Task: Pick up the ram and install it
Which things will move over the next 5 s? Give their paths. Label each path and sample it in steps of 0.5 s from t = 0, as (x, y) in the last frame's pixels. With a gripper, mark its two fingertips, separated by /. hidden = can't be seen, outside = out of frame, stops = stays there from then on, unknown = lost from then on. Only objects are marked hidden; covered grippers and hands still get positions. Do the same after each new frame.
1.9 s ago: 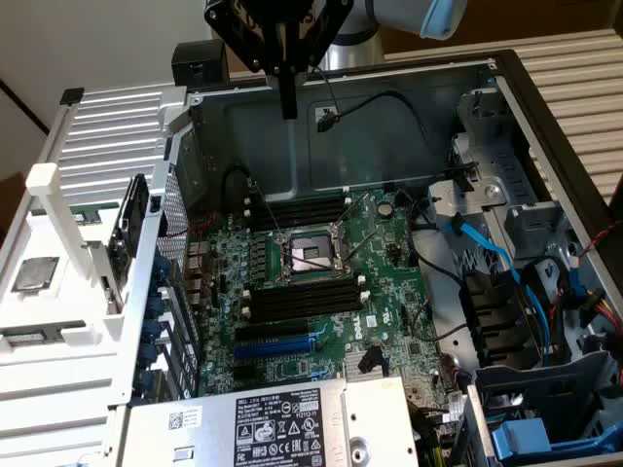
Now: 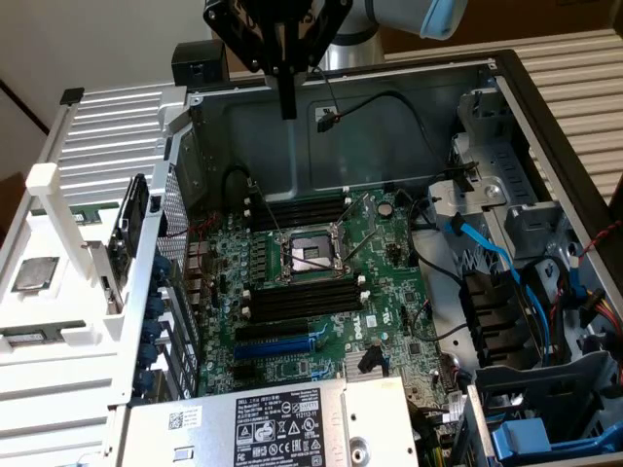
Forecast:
black robot gripper: (286, 119)/(293, 118) (261, 123)/(269, 122) (236, 125)/(244, 124) (211, 128)/(219, 127) (187, 131)/(195, 130) (164, 135)/(171, 134) (140, 138)/(148, 137) (117, 141)/(125, 140) (94, 145)/(102, 144) (71, 149)/(79, 148) (48, 153)/(57, 152)

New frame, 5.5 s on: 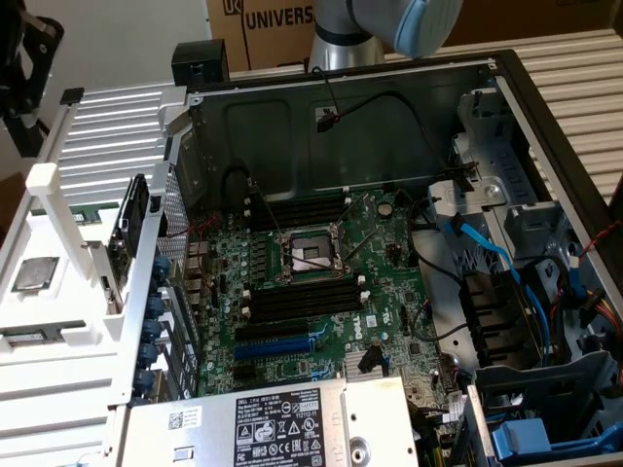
black robot gripper: (25, 157)/(34, 156) (7, 160)/(14, 159) (0, 161)/(5, 161) (0, 161)/(5, 161) (0, 162)/(4, 161) outside outside outside outside outside outside

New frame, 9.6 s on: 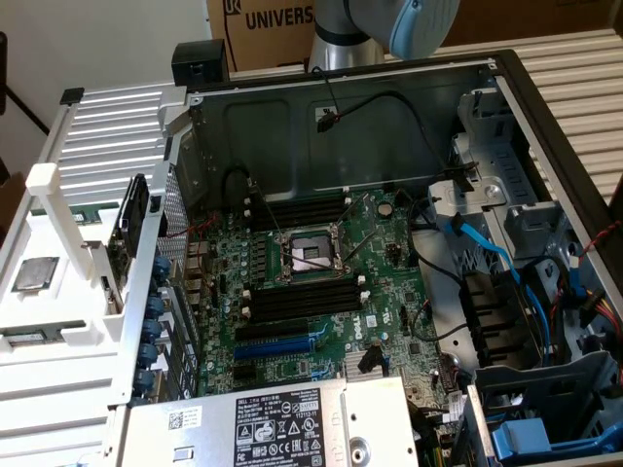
black robot gripper: (0, 183)/(6, 178) (0, 187)/(6, 181) (1, 190)/(6, 184) (4, 197)/(9, 190) (6, 204)/(11, 198) (9, 211)/(12, 205) (12, 220)/(16, 214) (16, 230)/(20, 223) (19, 239)/(23, 232) (22, 247)/(26, 239) (26, 258)/(29, 250)

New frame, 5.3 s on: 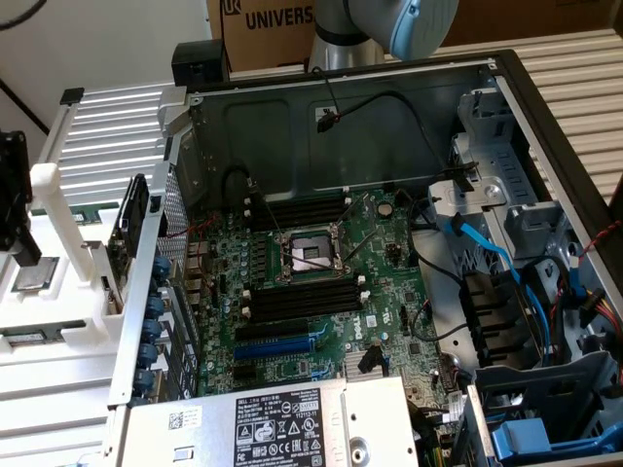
black robot gripper: (28, 265)/(31, 257) (28, 270)/(32, 259) (28, 275)/(34, 261) (28, 281)/(35, 263) (28, 286)/(36, 266) (29, 293)/(38, 270) (31, 301)/(40, 279) (34, 310)/(42, 288) (37, 318)/(45, 297) (38, 322)/(46, 301) (39, 326)/(47, 305)

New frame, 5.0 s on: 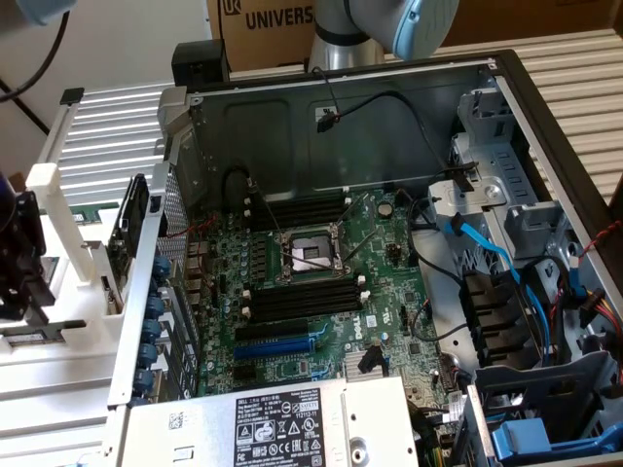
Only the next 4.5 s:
black robot gripper: (39, 326)/(47, 305) (40, 330)/(48, 309) (42, 333)/(49, 312) (43, 337)/(50, 316) (44, 341)/(51, 320) (46, 340)/(51, 326) (47, 338)/(50, 330) stops

